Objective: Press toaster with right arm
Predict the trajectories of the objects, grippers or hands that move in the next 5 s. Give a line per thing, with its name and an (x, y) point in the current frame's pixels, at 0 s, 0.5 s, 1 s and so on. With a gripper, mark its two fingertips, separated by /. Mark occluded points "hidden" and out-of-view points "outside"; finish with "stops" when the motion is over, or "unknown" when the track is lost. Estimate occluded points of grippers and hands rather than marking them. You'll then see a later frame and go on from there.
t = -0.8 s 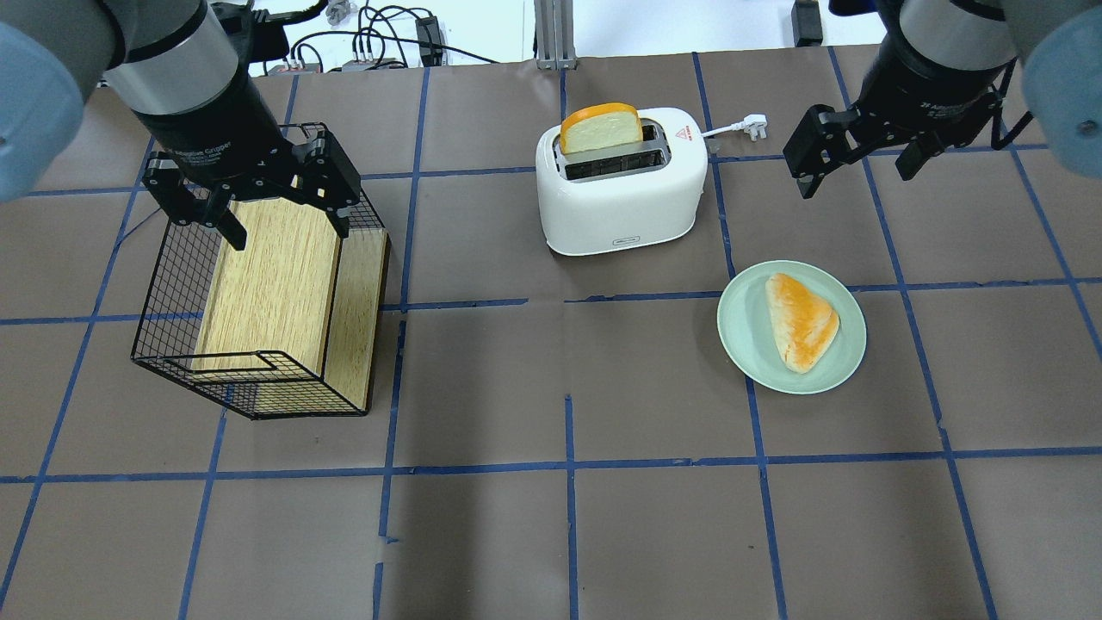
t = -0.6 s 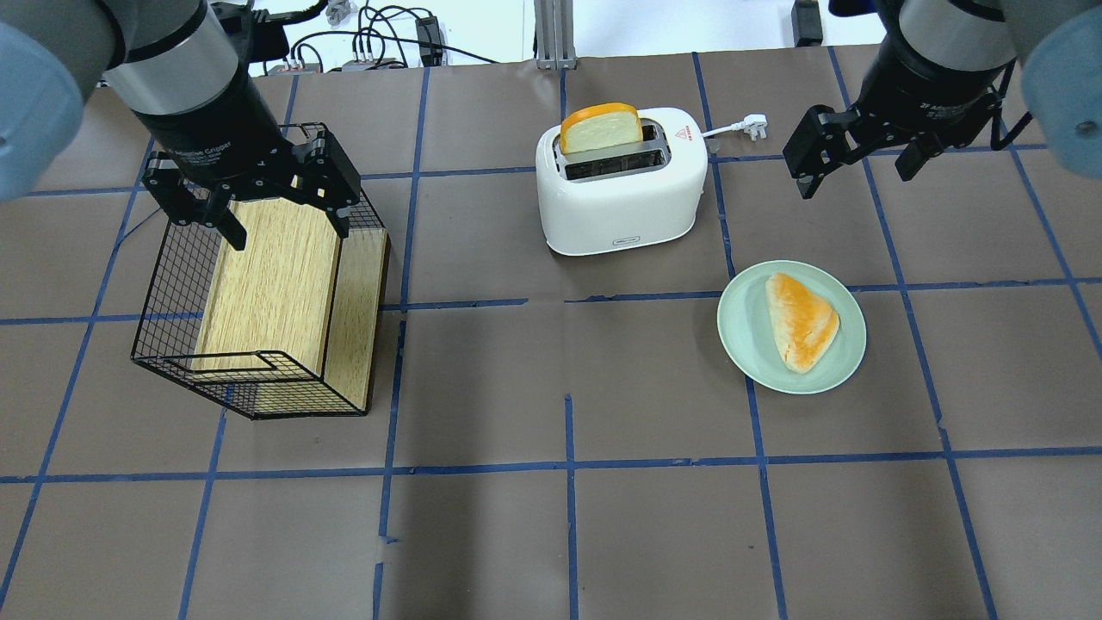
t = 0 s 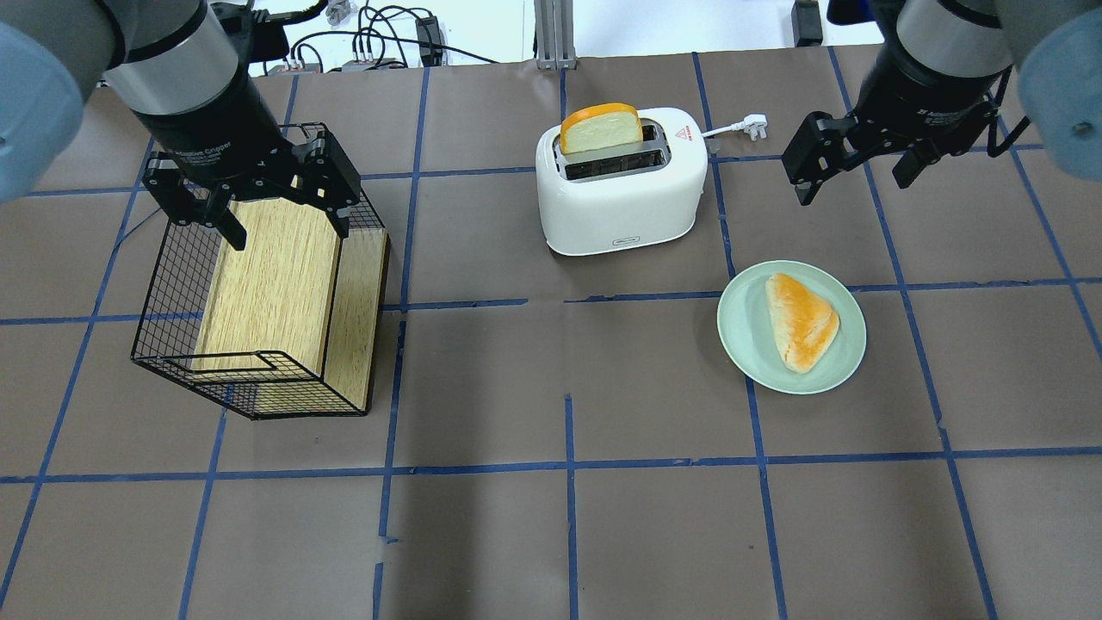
right gripper: (804, 203)/(902, 186) (810, 174)/(861, 166) (799, 156)/(814, 154) (770, 134)/(776, 135) (740, 136)/(746, 138) (726, 141)/(733, 142) (722, 140)/(729, 142) (720, 138)/(727, 140) (712, 143)/(719, 145) (708, 159)/(713, 160) (709, 162)/(714, 163)

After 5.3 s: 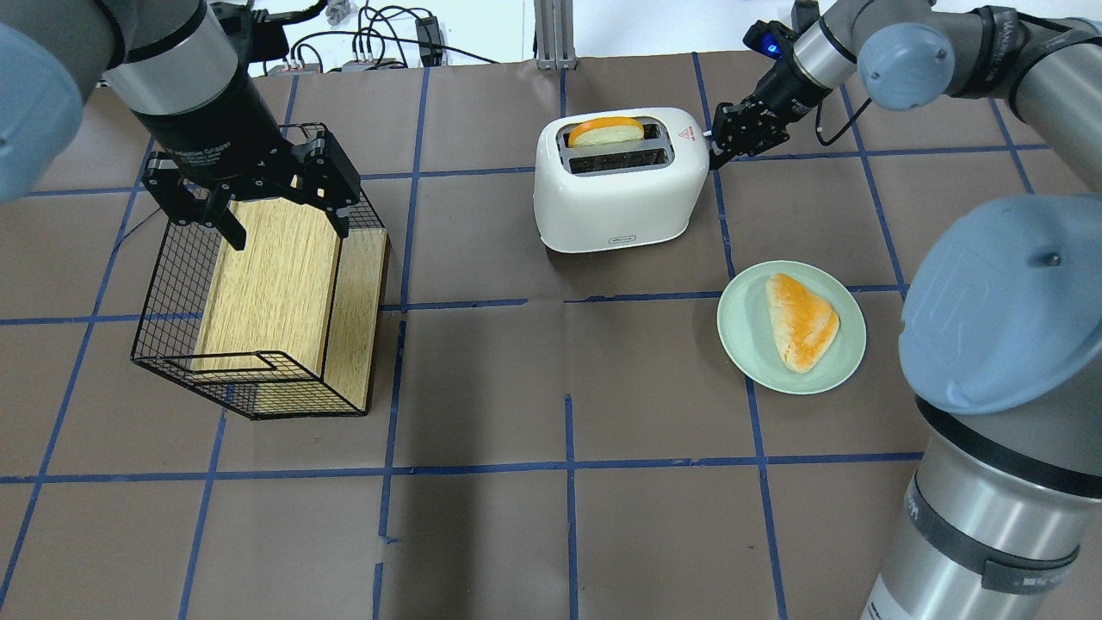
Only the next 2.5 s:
right gripper: (709, 164)/(715, 165) (726, 113)/(773, 107) (739, 44)/(805, 36) (759, 100)/(842, 86) (791, 194)/(883, 179) (814, 212)/(909, 193)

